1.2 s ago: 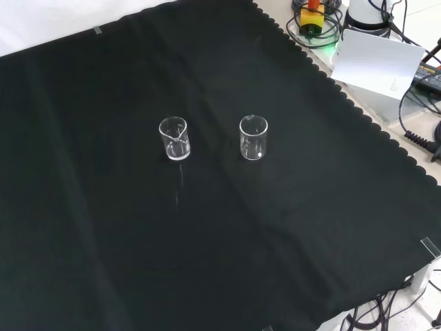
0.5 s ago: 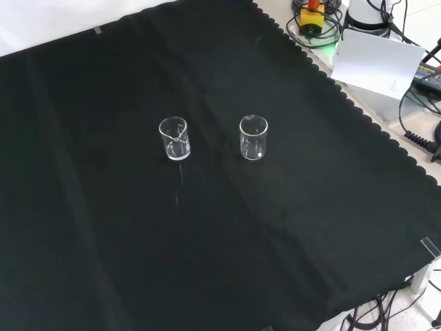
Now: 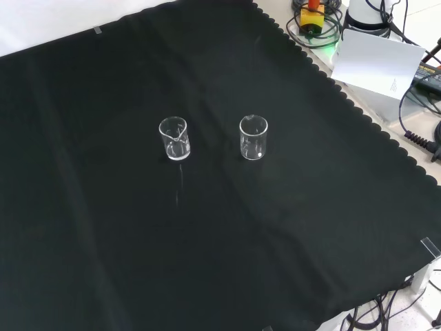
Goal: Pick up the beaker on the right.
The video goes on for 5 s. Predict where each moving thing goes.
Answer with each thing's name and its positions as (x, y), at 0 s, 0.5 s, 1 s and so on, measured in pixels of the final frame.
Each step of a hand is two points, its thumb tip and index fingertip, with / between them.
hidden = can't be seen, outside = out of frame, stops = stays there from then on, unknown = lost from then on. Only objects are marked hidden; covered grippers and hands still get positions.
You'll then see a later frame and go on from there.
robot hand: outside outside outside (194, 53)/(147, 49) (194, 77)/(145, 75) (200, 100)/(151, 101) (201, 109)/(150, 110) (199, 113)/(148, 116) (195, 117)/(145, 123) (202, 122)/(153, 130) (198, 128)/(152, 133)

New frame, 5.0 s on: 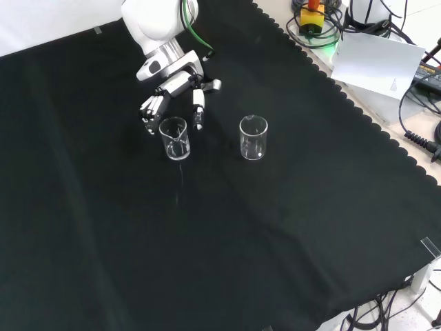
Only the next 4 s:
clear glass beaker: (175, 139) (175, 139) (175, 139) (175, 139) (175, 139) (177, 138) (178, 137) (181, 130) (174, 110)
robot hand: (198, 128)/(152, 133) (197, 131)/(152, 137) (195, 133)/(152, 141) (194, 135)/(153, 145) (194, 136)/(154, 147) (196, 137)/(159, 149) (196, 138)/(159, 149) (200, 133)/(163, 140) (195, 114)/(156, 117)

